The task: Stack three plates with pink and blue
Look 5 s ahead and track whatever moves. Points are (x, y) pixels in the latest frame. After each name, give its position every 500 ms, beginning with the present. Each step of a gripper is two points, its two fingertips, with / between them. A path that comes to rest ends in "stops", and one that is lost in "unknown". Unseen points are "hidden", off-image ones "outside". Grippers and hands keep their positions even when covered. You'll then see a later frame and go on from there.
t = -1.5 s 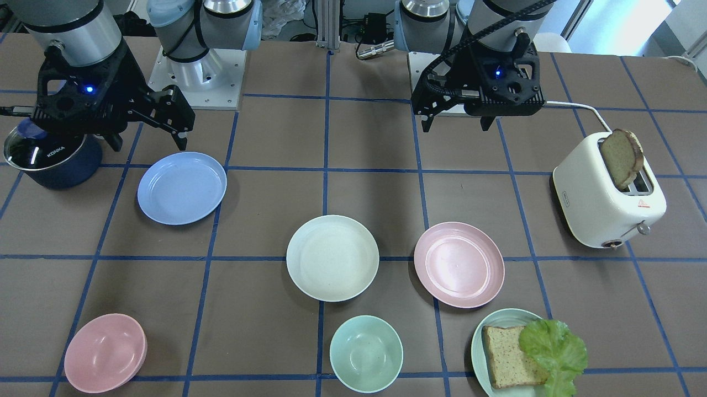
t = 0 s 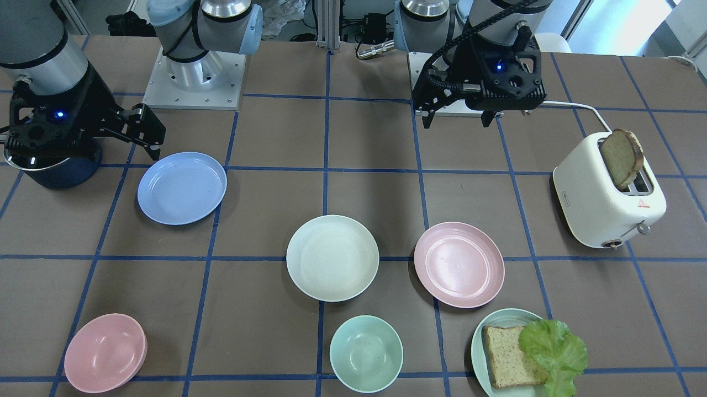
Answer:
blue plate: (182, 187) (182, 187) (182, 187) (182, 187) (183, 189) (184, 191) (185, 193) (176, 197) (164, 202) (151, 206) (156, 213)
pink plate: (458, 264) (458, 264) (458, 264) (458, 264) (454, 263) (448, 261) (442, 259) (399, 254) (351, 248) (333, 250) (331, 257)
robot's left gripper: (482, 123)/(428, 125) (481, 127)/(427, 129) (473, 144)/(422, 146) (452, 201)/(408, 203) (441, 243)/(404, 244) (423, 255)/(410, 255) (407, 256)/(403, 256) (356, 251)/(354, 251) (297, 242)/(295, 243) (295, 247)/(284, 248) (330, 247)/(290, 250)
robot's right gripper: (155, 156)/(100, 157) (125, 170)/(77, 169) (140, 187)/(100, 187) (160, 188)/(123, 188) (164, 188)/(128, 188) (164, 191)/(133, 192) (154, 194)/(146, 194) (146, 195)/(144, 195) (127, 198)/(125, 198) (106, 201)/(104, 201) (100, 207)/(98, 207)

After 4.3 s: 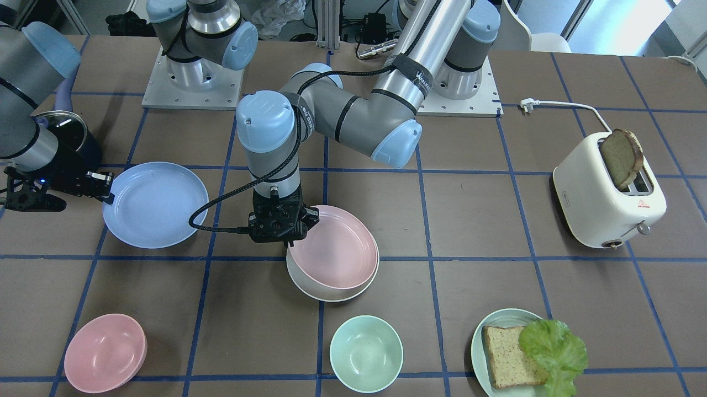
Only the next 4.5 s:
blue plate: (155, 204) (144, 209) (190, 220) (244, 233) (290, 241) (312, 246) (320, 250) (327, 254) stops
robot's left gripper: (290, 246)/(288, 246) (310, 247)/(279, 251) (376, 227)/(328, 229) (436, 159)/(384, 156) (471, 127)/(419, 126) (487, 134)/(436, 134) stops
robot's right gripper: (113, 200)/(111, 200) (98, 204)/(96, 204) (126, 213)/(124, 213) (194, 224)/(193, 224) (256, 224)/(254, 224) (271, 231)/(269, 230) (282, 232)/(280, 231) (294, 236)/(276, 231) (246, 242)/(199, 234) (175, 190)/(118, 191)

